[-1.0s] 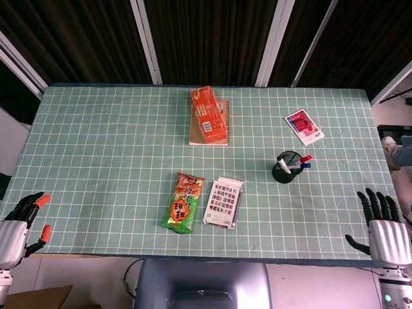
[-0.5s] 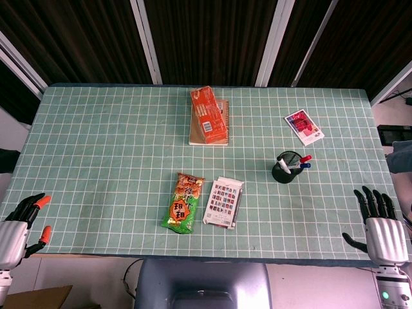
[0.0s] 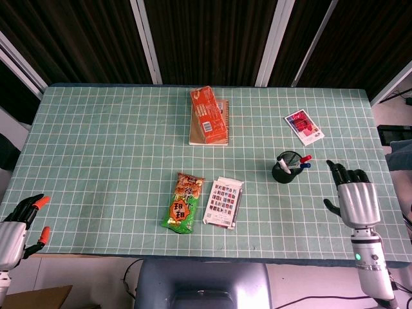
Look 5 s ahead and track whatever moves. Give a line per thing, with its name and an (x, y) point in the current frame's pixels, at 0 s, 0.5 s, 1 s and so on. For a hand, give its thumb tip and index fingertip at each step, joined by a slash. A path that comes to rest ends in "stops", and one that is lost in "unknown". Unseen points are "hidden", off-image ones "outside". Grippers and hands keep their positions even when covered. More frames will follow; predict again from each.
white marker with black cap: (285, 167) (285, 167) (285, 167) (285, 167) (285, 167) (285, 167) (283, 165) (268, 181) (289, 198) (292, 201) (291, 204)
right robot hand: (325, 200)/(328, 161) (299, 179)/(301, 155) (286, 169)/(286, 155) (283, 164)/(281, 156) (282, 162)/(280, 157) (281, 162)/(279, 158) (273, 164)/(273, 157) (253, 183)/(253, 176) (277, 200)/(276, 192) (285, 212)/(280, 185) (294, 210)/(293, 184)

